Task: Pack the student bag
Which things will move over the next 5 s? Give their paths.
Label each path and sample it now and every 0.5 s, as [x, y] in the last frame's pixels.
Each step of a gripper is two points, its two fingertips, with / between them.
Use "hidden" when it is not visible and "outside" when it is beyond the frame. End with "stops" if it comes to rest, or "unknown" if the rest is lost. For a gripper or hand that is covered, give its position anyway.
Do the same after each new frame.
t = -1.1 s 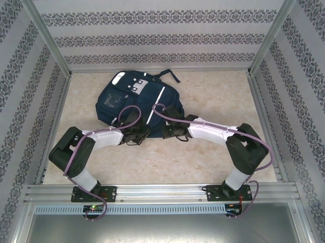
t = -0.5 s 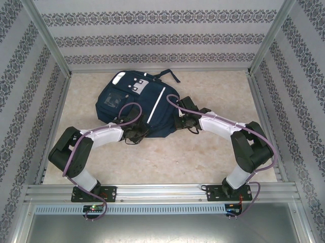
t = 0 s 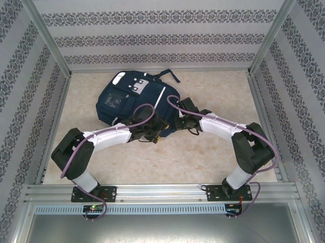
navy backpack with white stripe: [140, 104] [138, 105] [136, 105] [129, 111] [125, 116] [125, 116] [125, 116] [127, 114] [130, 113] [133, 112] [137, 110]
robot's left gripper: [161, 136]/[167, 127] [164, 133]/[168, 123] [160, 132]/[160, 131] [113, 138]/[113, 137] [104, 148]/[107, 140] [131, 151]/[137, 141] [139, 143]/[144, 133] [143, 138]/[143, 137] [134, 139]/[134, 138] [141, 136]/[141, 136] [149, 129]/[162, 118]
robot's right gripper: [178, 123]/[178, 123] [177, 124]/[178, 124] [175, 125]/[176, 125] [165, 128]/[165, 128] [156, 133]/[156, 133] [156, 133]/[156, 133] [156, 134]/[157, 134] [156, 135]/[156, 135] [159, 123]/[159, 123] [164, 114]/[164, 114] [179, 102]/[187, 103]

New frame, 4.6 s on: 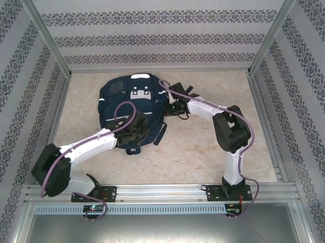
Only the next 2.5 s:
navy backpack with white stripe: [133, 112] [138, 110] [141, 109] stops
robot's left gripper: [146, 134]/[146, 133] [146, 127]/[162, 117] [89, 113]/[107, 103] [83, 125]/[100, 119] [92, 117]/[110, 115] [94, 116]/[111, 115]
robot's right gripper: [168, 111]/[168, 111] [181, 99]/[191, 100] [203, 102]/[222, 105] [212, 111]/[231, 113] [213, 112]/[231, 113] [212, 110]/[229, 110]

